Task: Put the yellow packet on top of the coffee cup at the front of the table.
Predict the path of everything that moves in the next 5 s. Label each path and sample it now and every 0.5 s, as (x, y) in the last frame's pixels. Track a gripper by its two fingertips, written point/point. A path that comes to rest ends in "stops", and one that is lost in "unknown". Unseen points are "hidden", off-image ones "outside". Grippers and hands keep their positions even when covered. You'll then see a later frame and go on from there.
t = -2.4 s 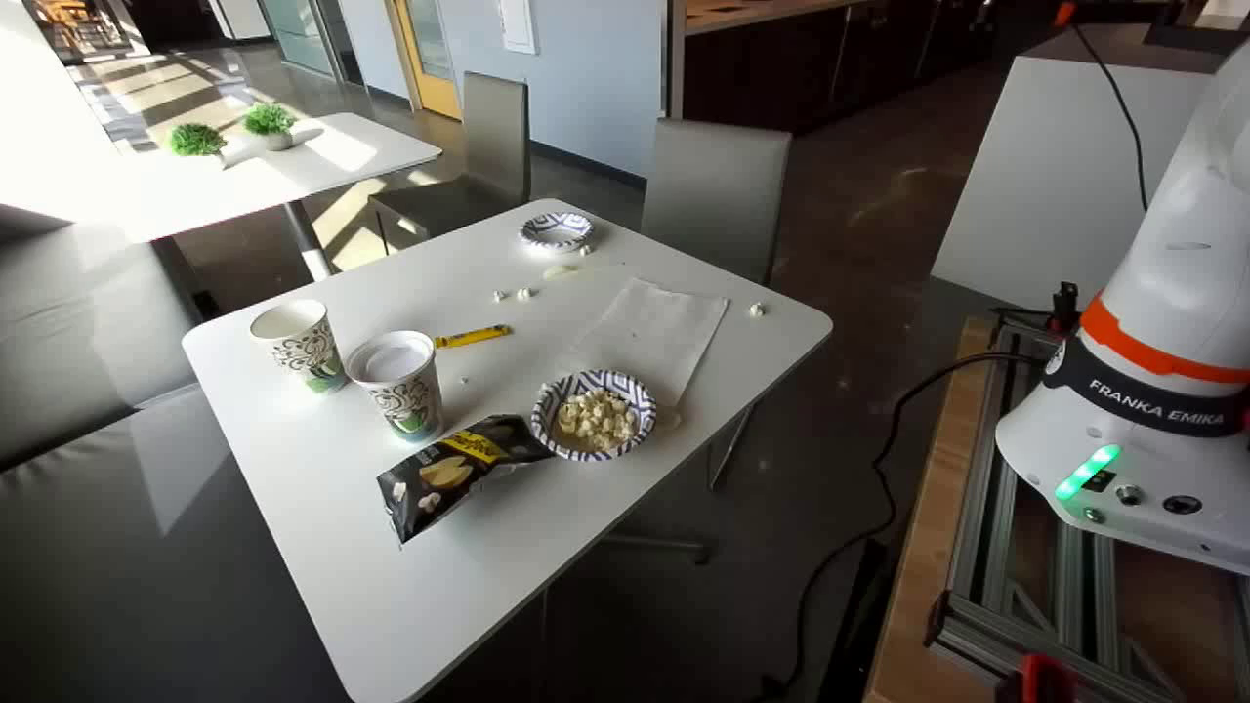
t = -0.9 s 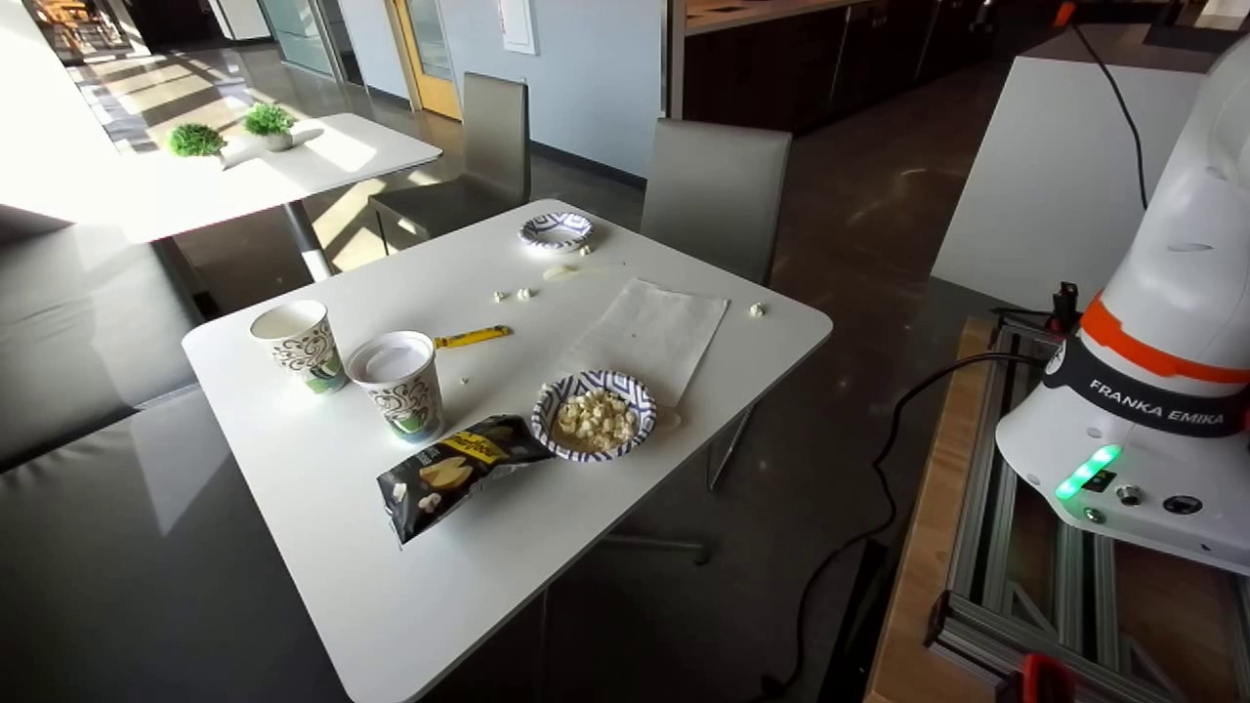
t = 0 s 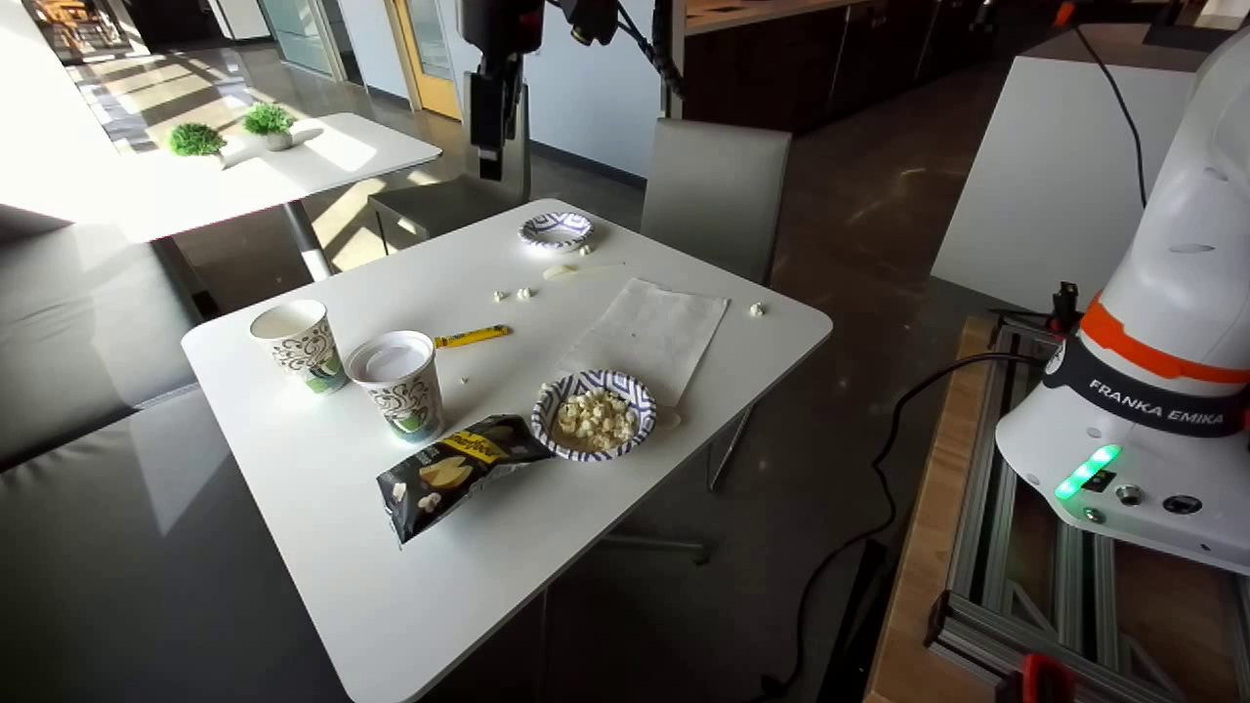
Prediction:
yellow packet: (471, 338) (471, 338) (471, 338) (471, 338) (471, 338) (471, 338) (471, 338) (470, 337) (469, 337) (461, 331) (433, 309)
gripper: (504, 136)/(493, 175) (491, 220)/(472, 258) (486, 227)/(464, 266) (472, 240)/(453, 279) (451, 283)/(434, 323) (438, 302)/(421, 342) (451, 323)/(435, 362) (447, 333)/(438, 355) (448, 339)/(444, 349) (445, 341)/(445, 341) (402, 293)/(402, 293)

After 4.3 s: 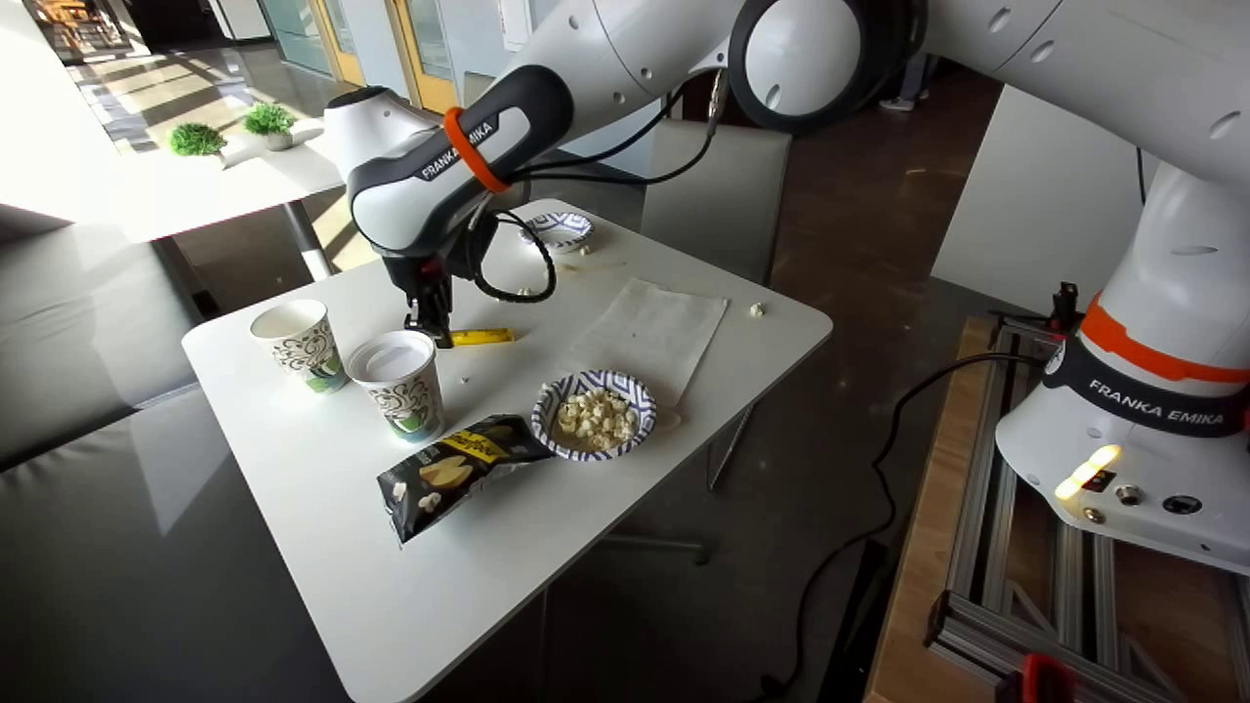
yellow packet: (471, 338) (442, 316) (414, 294) (404, 307) (395, 333) (387, 344) (381, 349) (373, 357) stops
gripper: (447, 342)/(447, 344) (419, 314)/(418, 315) (371, 274)/(370, 274) (370, 309)/(369, 310) (347, 336)/(346, 336) (347, 341)/(346, 341) (341, 341)/(341, 341) (345, 347)/(334, 350) (356, 327)/(315, 337) (405, 246)/(363, 269) (548, 178)/(524, 212)

